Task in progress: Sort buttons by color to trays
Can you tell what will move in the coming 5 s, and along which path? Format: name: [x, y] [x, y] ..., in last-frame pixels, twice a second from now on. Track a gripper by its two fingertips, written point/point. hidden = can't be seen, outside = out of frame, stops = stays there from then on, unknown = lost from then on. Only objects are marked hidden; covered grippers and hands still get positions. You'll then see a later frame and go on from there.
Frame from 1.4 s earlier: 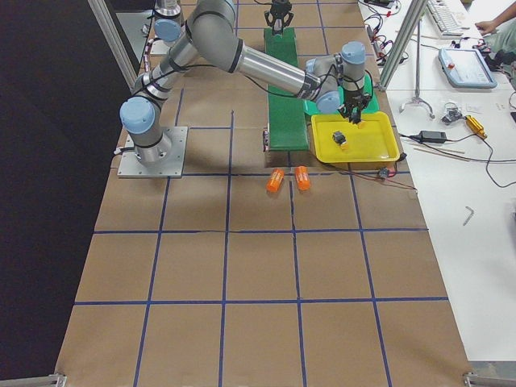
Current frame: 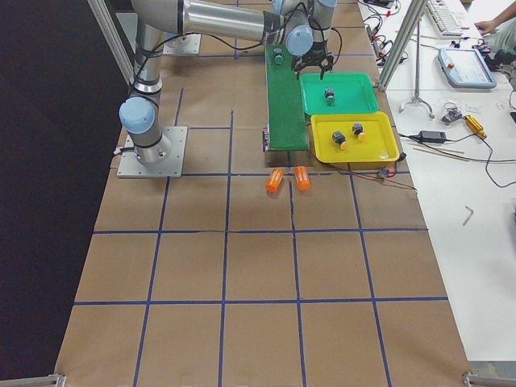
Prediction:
green push button: [278, 56] [279, 65] [280, 73] [282, 81] [284, 89] [287, 94] [294, 90] [310, 91] [329, 93] [347, 96] [347, 96]
robot's right gripper: [284, 76]/[306, 77] [275, 72]/[296, 73] [270, 67]/[290, 68] [267, 75]/[285, 75] [271, 84]/[286, 83] [282, 92]/[291, 91] [305, 78]/[314, 76] [335, 78]/[343, 75] [343, 85]/[352, 82] [336, 75]/[356, 70] [314, 58]/[334, 64]

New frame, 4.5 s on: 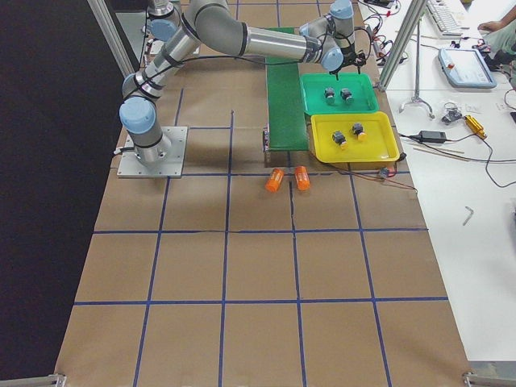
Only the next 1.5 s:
robot's right gripper: [336, 75]/[356, 71] [315, 59]/[335, 64] [287, 49]/[300, 62] [273, 49]/[279, 64]

